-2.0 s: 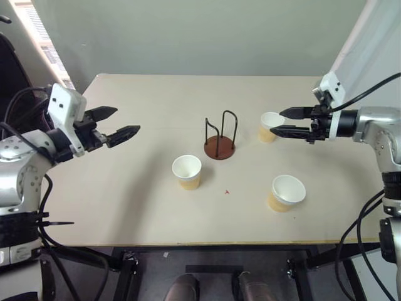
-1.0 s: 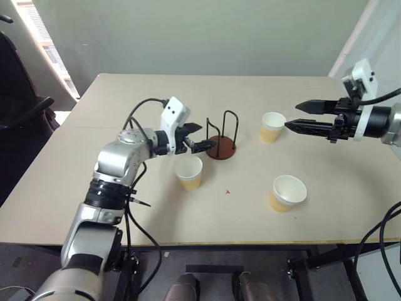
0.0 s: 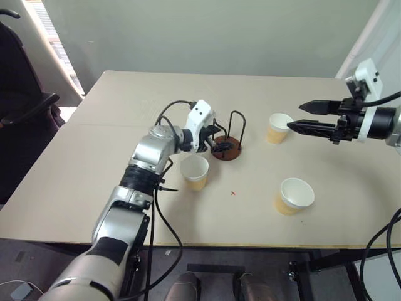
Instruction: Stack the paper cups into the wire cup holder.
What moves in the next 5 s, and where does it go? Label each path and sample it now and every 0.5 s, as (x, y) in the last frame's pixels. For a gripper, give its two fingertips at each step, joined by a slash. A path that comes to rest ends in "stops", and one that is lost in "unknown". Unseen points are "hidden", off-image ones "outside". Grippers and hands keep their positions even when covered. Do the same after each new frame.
wire cup holder with wooden base: (227, 140) (231, 140) (237, 140) (247, 175) (252, 182) (251, 182) (246, 181) stops
yellow and white paper cup: (279, 129) (279, 129) (280, 129) (281, 129) (281, 129) (278, 129) (272, 127) (272, 127) (271, 127) (270, 116) (257, 116)
yellow and white paper cup: (195, 172) (195, 172) (196, 172) (197, 173) (196, 173) (194, 172) (189, 172) (189, 174) stops
left gripper: (222, 129)/(234, 145) (236, 132)/(243, 140) (240, 130)/(242, 134) (247, 164)/(249, 169) (247, 172)/(246, 188) (236, 161)/(232, 187) (212, 133)/(213, 160) (194, 135)/(196, 162) (193, 137)/(196, 163) (192, 140)/(194, 168) (194, 146)/(193, 175)
right gripper: (298, 107)/(286, 124) (289, 114)/(280, 134) (293, 119)/(284, 139) (322, 135)/(315, 159) (321, 137)/(314, 160) (313, 132)/(306, 156) (279, 115)/(273, 138) (271, 120)/(266, 139) (268, 128)/(268, 140) (272, 117)/(270, 125) (263, 120)/(261, 127)

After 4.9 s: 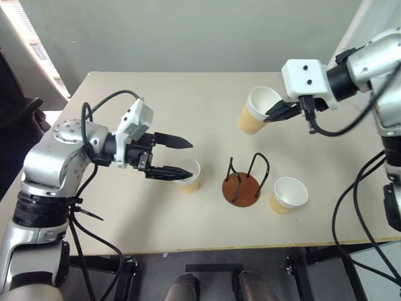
yellow and white paper cup: (259, 110) (247, 140) (255, 145) (247, 168) (244, 173) (245, 173) (245, 172) (245, 172) (247, 173) (249, 173) (251, 174)
yellow and white paper cup: (187, 175) (187, 172) (187, 172) (187, 173) (186, 175) (187, 174) (188, 174) (192, 169) (200, 142) (223, 128) (248, 130)
left gripper: (193, 146)/(193, 174) (196, 148)/(195, 176) (195, 148)/(195, 175) (192, 142)/(194, 169) (187, 148)/(187, 178) (188, 163)/(181, 194) (189, 169)/(182, 197) (195, 174)/(195, 182) (199, 147)/(202, 156) (220, 131)/(226, 143) (245, 130)/(250, 145)
right gripper: (265, 114)/(263, 121) (255, 145)/(254, 152) (262, 150)/(261, 157) (243, 137)/(247, 157) (252, 125)/(256, 148) (254, 124)/(257, 147) (253, 125)/(256, 148) (256, 124)/(259, 148) (272, 130)/(274, 152) (291, 127)/(290, 148) (300, 128)/(297, 150)

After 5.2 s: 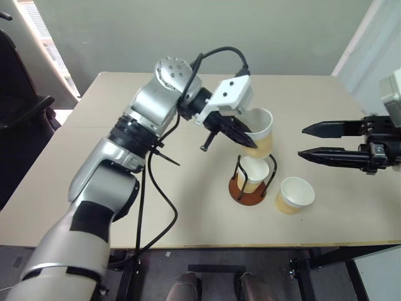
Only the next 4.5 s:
yellow and white paper cup: (256, 132) (256, 146) (256, 161) (256, 172) (255, 173) (251, 172) stops
yellow and white paper cup: (295, 196) (297, 197) (298, 197) (299, 197) (299, 198) (291, 188) (261, 144) (249, 146) (249, 158) (249, 169)
left gripper: (253, 132)/(258, 147) (253, 147)/(256, 161) (263, 150)/(256, 170) (260, 145)/(246, 173) (213, 132)/(207, 160) (203, 141)/(199, 172) (201, 148)/(197, 180) (199, 146)/(195, 178) (196, 141)/(194, 172) (193, 136)/(192, 166)
right gripper: (301, 131)/(298, 153) (302, 134)/(297, 154) (305, 135)/(300, 156) (306, 149)/(301, 171) (296, 199)/(294, 217) (289, 194)/(288, 202) (265, 150)/(263, 158) (251, 141)/(250, 152) (247, 131)/(246, 150) (242, 120)/(242, 147)

